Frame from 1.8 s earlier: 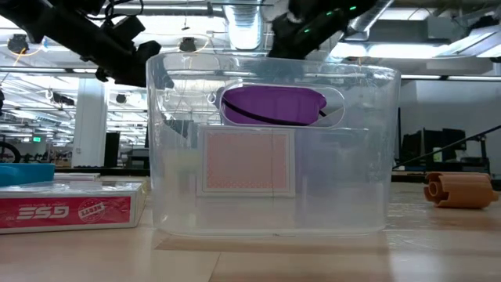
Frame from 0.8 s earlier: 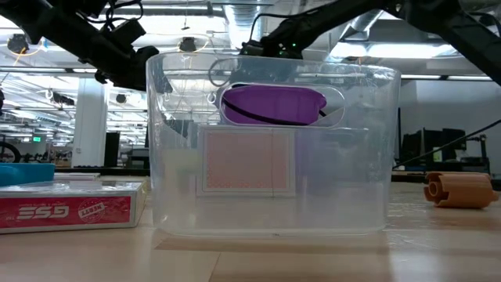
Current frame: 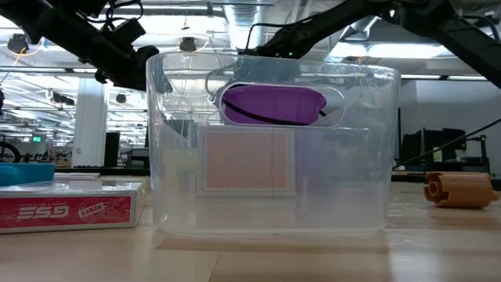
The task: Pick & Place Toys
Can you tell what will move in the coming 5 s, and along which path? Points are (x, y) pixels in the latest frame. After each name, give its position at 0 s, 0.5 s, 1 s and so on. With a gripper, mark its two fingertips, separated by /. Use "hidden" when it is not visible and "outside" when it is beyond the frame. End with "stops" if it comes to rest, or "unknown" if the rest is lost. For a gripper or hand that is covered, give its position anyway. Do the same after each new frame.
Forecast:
robot's left gripper: (158, 90)/(168, 89) (158, 90)/(169, 89) (158, 90)/(169, 89) (159, 90)/(169, 89) (161, 90)/(171, 89) (162, 90)/(172, 89) (164, 88)/(174, 86) (170, 81)/(179, 77) (180, 84)/(184, 75) (179, 147)/(177, 145) (196, 150)/(196, 150)
robot's right gripper: (239, 135)/(240, 138) (244, 137)/(244, 141) (243, 137)/(244, 141) (241, 107)/(243, 112) (278, 65)/(277, 72) (323, 52)/(323, 61) (365, 34)/(361, 46) (375, 39)/(371, 46) (387, 29)/(383, 38) (389, 24)/(384, 33) (388, 21)/(383, 31)

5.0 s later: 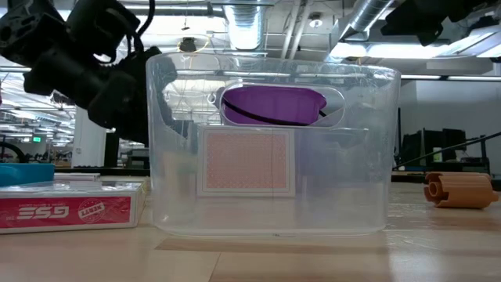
red toy block: hidden hidden hidden hidden (147, 182) (129, 182) (129, 182) (129, 182) (129, 182) (130, 182) (149, 139)
robot's left gripper: (196, 150)/(196, 150) (202, 143)/(202, 143) (213, 169)/(213, 169) (196, 181)/(196, 181) (143, 177)/(143, 177) (148, 146)/(148, 146) (164, 136)/(152, 131) (160, 149)/(140, 145) (154, 183)/(134, 188) (152, 183)/(139, 186) (160, 171)/(155, 172)
robot's right gripper: (388, 21)/(383, 31) (388, 20)/(383, 31) (388, 20)/(383, 30) (388, 20)/(383, 30) (389, 20)/(384, 30) (390, 19)/(384, 30) (393, 18)/(387, 30) (394, 19)/(388, 31) (396, 21)/(389, 33) stops

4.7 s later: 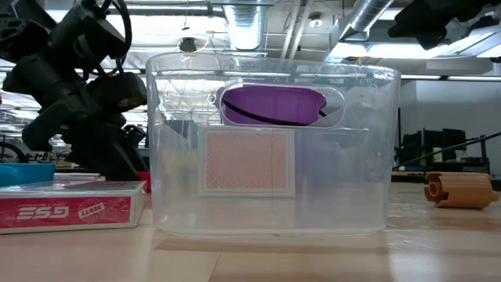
red toy block: (131, 182) (162, 111) (185, 63) hidden hidden hidden hidden hidden hidden hidden hidden
robot's left gripper: (150, 183)/(142, 185) (174, 133)/(173, 133) (188, 63)/(192, 62) (204, 101)/(208, 100) (237, 117)/(240, 118) (243, 135)/(244, 136) (249, 136)/(249, 137) (249, 146)/(249, 147) (251, 145)/(250, 145) (256, 139)/(256, 141) (245, 131)/(245, 132)
robot's right gripper: (397, 21)/(390, 32) (399, 26)/(392, 37) (390, 28)/(386, 37) (388, 31)/(384, 39) (388, 33)/(384, 40) (388, 33)/(384, 41) (388, 33)/(384, 41) (388, 33)/(384, 41) (388, 33)/(384, 41) (389, 33)/(384, 41) (390, 37)/(386, 44)

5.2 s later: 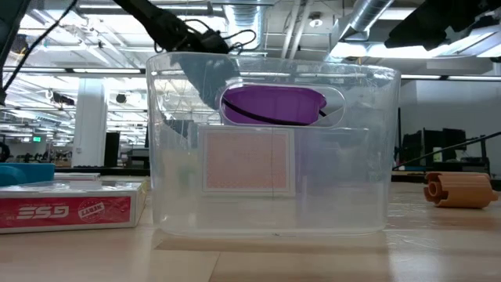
robot's left gripper: (239, 120)/(238, 120) (212, 104)/(209, 100) (207, 49)/(200, 42) (194, 14)/(184, 0) (177, 43)/(157, 34) (123, 116)/(80, 112) (95, 156)/(37, 152) (107, 153)/(51, 157) (127, 147)/(60, 159) (106, 159)/(34, 167) (111, 165)/(38, 170)
robot's right gripper: (390, 37)/(386, 44) (390, 37)/(386, 45) (391, 38)/(386, 45) (391, 38)/(386, 46) (391, 39)/(387, 47) (392, 43)/(388, 50) (393, 43)/(389, 50) (395, 45)/(391, 52) (395, 45)/(391, 53) stops

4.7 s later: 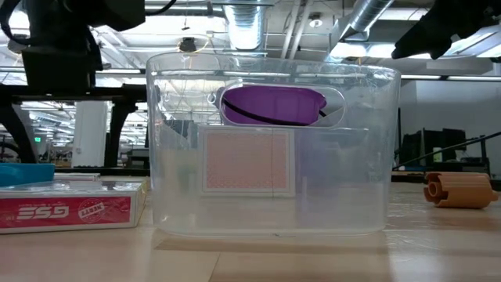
pink playing card box: (70, 182) (67, 182) (64, 182) (61, 182) (60, 181) (77, 169) (117, 115) (144, 47) (164, 12) hidden hidden
robot's left gripper: (110, 161)/(39, 168) (106, 167)/(31, 169) (91, 187)/(13, 190) (91, 189)/(13, 193) (86, 189)/(21, 193) (91, 179)/(34, 185) (134, 125)/(104, 124) (164, 77)/(136, 40) outside outside outside
robot's right gripper: (396, 47)/(392, 55) (399, 49)/(394, 57) (399, 49)/(394, 57) (399, 49)/(394, 57) (399, 49)/(394, 57) (399, 49)/(394, 57) (397, 47)/(393, 55) (370, 4)/(365, 13) outside outside outside

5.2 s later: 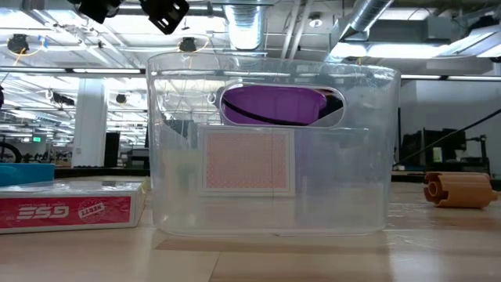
pink playing card box: hidden hidden (163, 1) (224, 8) (274, 9) (262, 21) (255, 51) (248, 81) (254, 102) (260, 124) (265, 143)
robot's left gripper: outside outside outside (172, 21)/outside (183, 33)/(179, 12) (183, 23)/(187, 8) (192, 30)/(194, 17) (194, 26)/(195, 12) (194, 25)/(195, 11) (194, 25)/(195, 11) (195, 23)/(194, 7)
robot's right gripper: outside outside outside outside outside outside (267, 29)/(267, 38) (272, 47)/(272, 54) (283, 94)/(283, 99) (274, 101)/(275, 105) (275, 99)/(276, 106)

